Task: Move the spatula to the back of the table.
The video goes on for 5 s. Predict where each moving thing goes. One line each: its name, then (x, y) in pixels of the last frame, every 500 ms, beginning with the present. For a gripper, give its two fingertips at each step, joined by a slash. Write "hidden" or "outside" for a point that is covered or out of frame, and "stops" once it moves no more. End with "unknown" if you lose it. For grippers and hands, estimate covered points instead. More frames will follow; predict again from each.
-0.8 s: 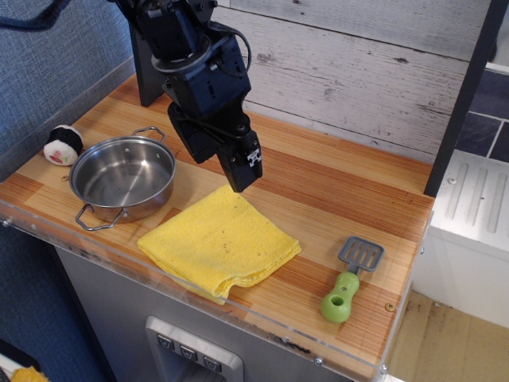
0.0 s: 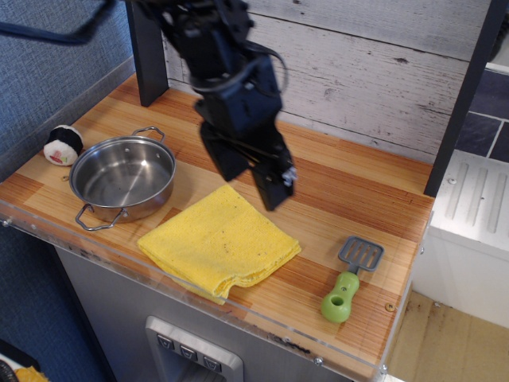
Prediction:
grey spatula with green handle: (352, 279) (352, 279) (352, 279) (352, 279) (352, 279) (350, 282) (340, 252) (332, 208) (324, 164) (326, 152) (332, 167)
black robot gripper: (230, 179)/(271, 209) (261, 217)/(304, 253) (292, 254)/(337, 297) (317, 286)/(362, 333) (323, 291)/(353, 322) (321, 294)/(345, 319) (305, 263)/(328, 286) (306, 215)/(317, 233) (307, 167)/(307, 181) (312, 154)/(309, 166) (317, 169)/(313, 181)

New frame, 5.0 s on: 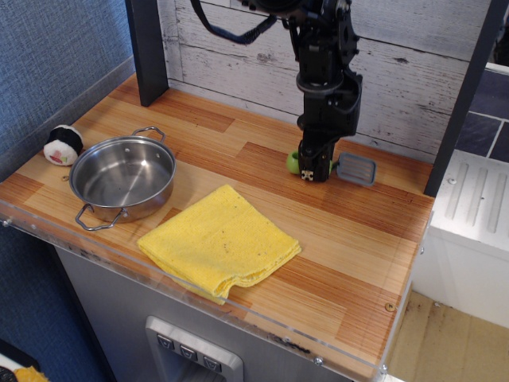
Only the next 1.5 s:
black robot gripper: (317, 169)/(313, 181) (319, 163)/(313, 190) (320, 151)/(313, 180) (325, 137)/(319, 166)

